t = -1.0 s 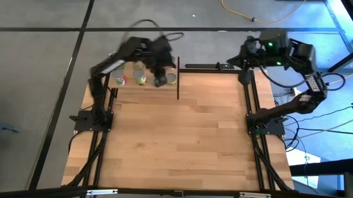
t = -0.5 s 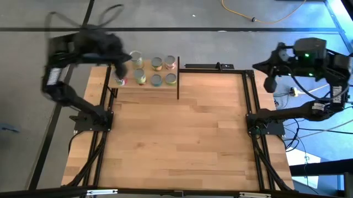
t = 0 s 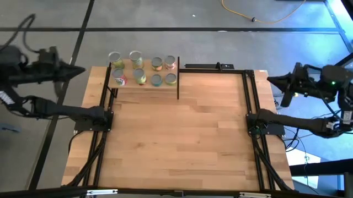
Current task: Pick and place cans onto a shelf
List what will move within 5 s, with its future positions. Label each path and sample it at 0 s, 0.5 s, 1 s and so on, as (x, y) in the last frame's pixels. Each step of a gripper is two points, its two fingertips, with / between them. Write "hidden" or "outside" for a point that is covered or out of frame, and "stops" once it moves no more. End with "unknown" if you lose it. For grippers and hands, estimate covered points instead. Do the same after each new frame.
robot's left gripper: (90, 68)/(90, 68) (70, 82)/(70, 82) (69, 90)/(69, 90) (90, 93)/(90, 93) (124, 99)/(124, 99) (137, 104)/(137, 104) (140, 109)/(140, 109) (141, 104)/(141, 104) stops
robot's right gripper: (265, 78)/(265, 78) (260, 87)/(260, 87) (264, 92)/(264, 92) (249, 92)/(249, 92) (229, 96)/(229, 96) (224, 99)/(224, 99) stops

